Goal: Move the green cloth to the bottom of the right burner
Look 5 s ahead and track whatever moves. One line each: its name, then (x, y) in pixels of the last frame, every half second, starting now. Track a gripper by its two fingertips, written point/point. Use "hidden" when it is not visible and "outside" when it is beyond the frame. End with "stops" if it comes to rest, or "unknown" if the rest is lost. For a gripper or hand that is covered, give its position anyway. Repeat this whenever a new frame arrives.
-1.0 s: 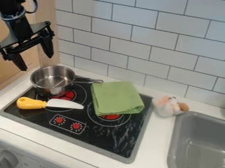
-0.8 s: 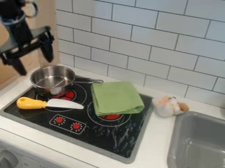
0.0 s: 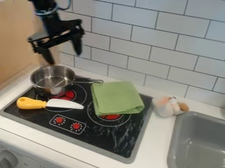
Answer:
green cloth: (117, 98) (117, 98) (117, 98) (117, 98) (117, 98) (117, 99) (117, 100) (120, 110) (125, 125) stops
black robot gripper: (52, 64)/(79, 55) (86, 71)/(112, 65) (105, 85)/(131, 81) (108, 92)/(133, 89) (107, 98)/(133, 95) (106, 101)/(132, 98) (107, 102)/(132, 100) (109, 112)/(136, 110) (113, 128)/(143, 126) (112, 124)/(143, 123) (113, 114)/(144, 114)

